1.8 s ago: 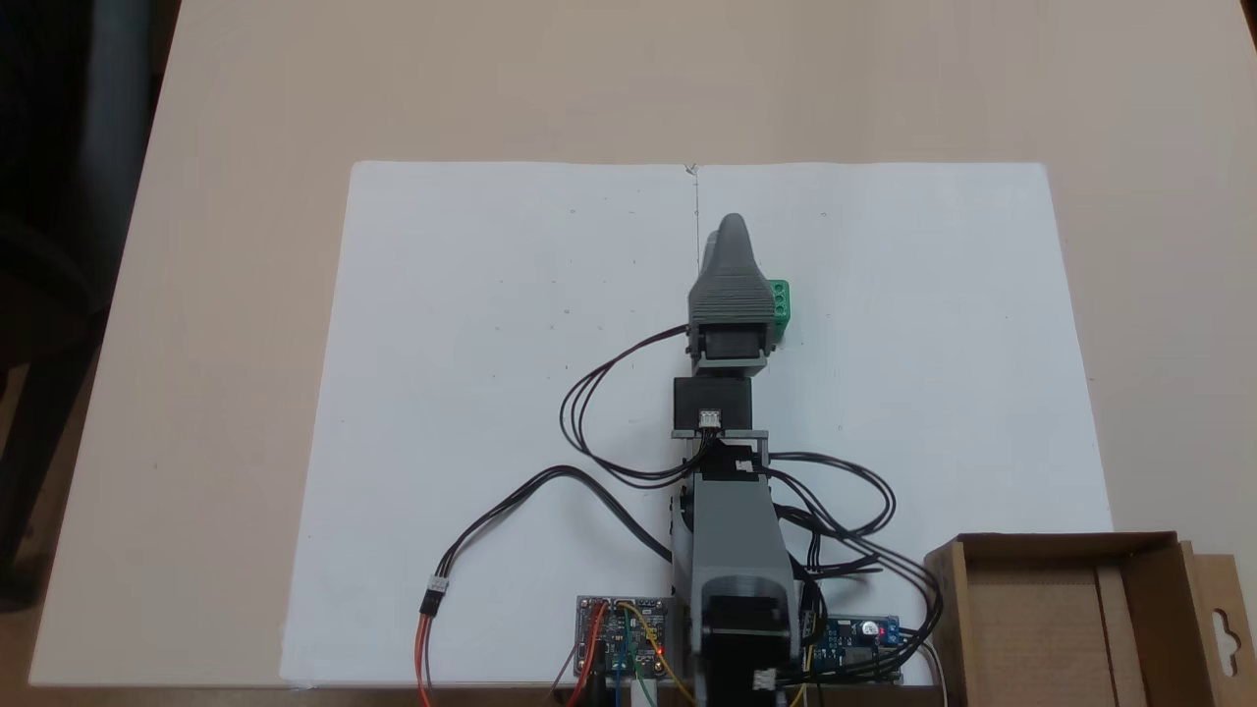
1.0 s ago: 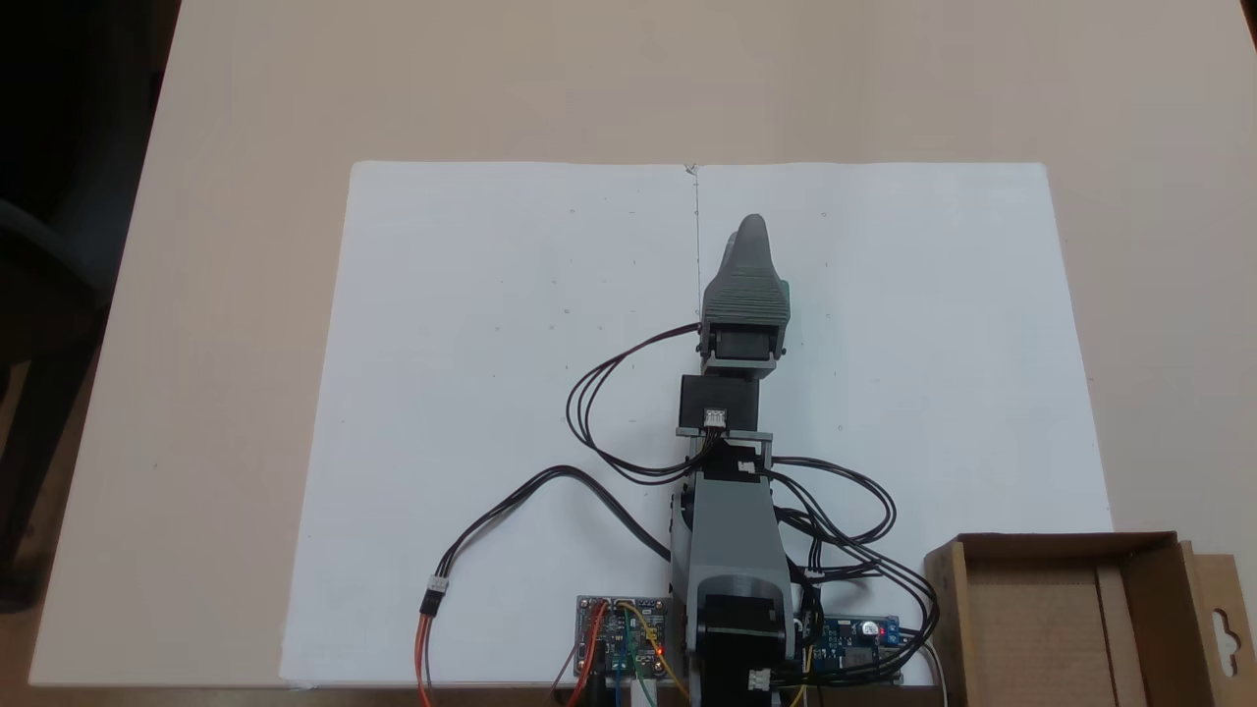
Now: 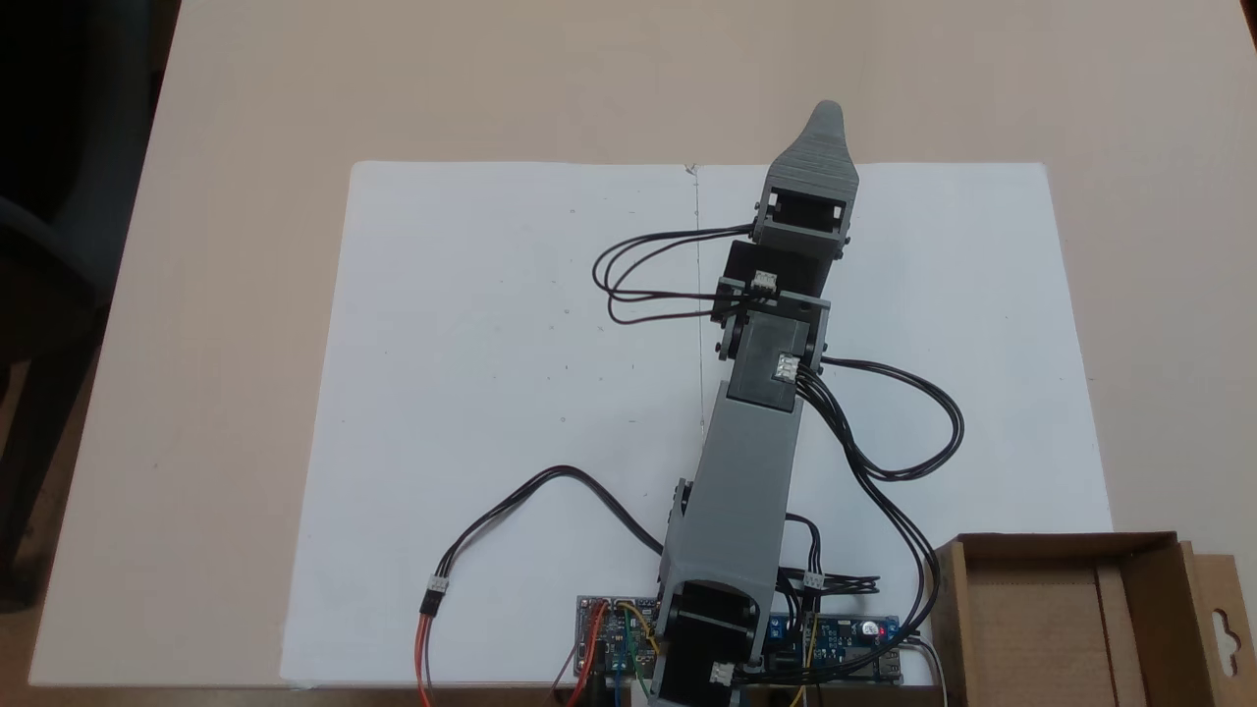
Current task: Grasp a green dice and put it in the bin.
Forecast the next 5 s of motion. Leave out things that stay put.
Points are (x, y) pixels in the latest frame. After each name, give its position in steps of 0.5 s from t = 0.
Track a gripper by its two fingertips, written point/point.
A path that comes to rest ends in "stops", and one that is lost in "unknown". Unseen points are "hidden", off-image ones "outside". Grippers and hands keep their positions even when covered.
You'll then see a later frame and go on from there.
gripper: (836, 50)/(815, 107) (811, 107)/(789, 186) (806, 179)/(779, 253) (858, 178)/(810, 241) (871, 192)/(822, 249) (846, 195)/(803, 251) (835, 188)/(796, 245) (823, 192)/(787, 250) (808, 193)/(778, 252) (788, 203)/(765, 262) (785, 210)/(762, 267)

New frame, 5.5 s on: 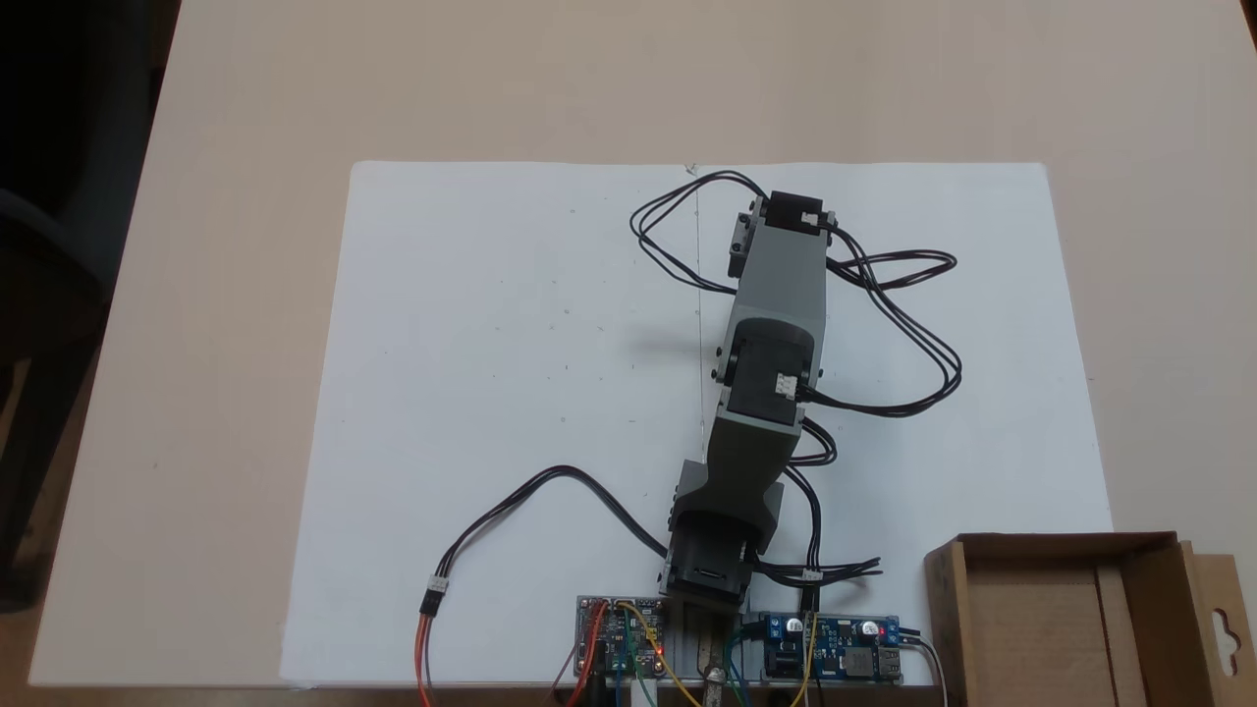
gripper: (772, 243)/(761, 272) (794, 179)/(783, 211) (943, 121)/(919, 156) (1194, 364)/(1143, 372) (1253, 595)/(1200, 574) (1222, 630)/(1132, 588) outside/(1207, 394) (1049, 39)/(999, 118) outside/(769, 44) (752, 85)/(745, 155) (729, 107)/(724, 164)

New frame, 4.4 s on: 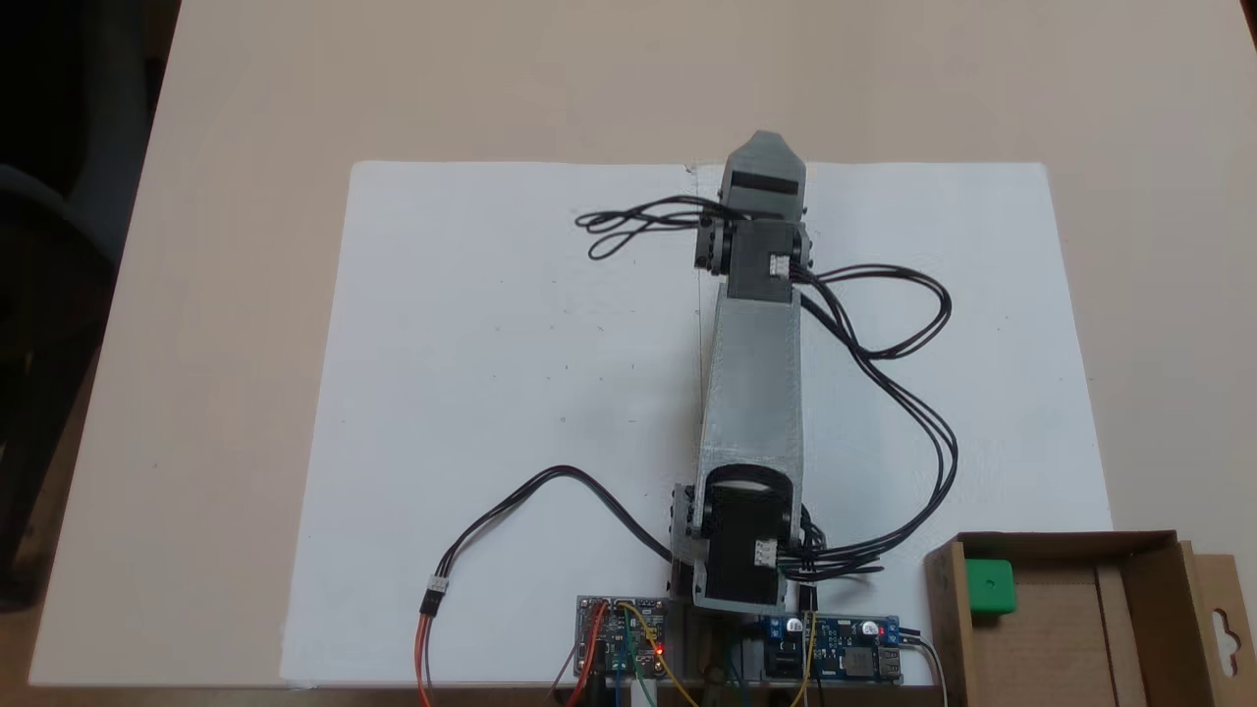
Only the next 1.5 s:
gripper: (758, 53)/(750, 127) (731, 92)/(726, 153) (710, 164)/(704, 212) (719, 223)/(711, 262)

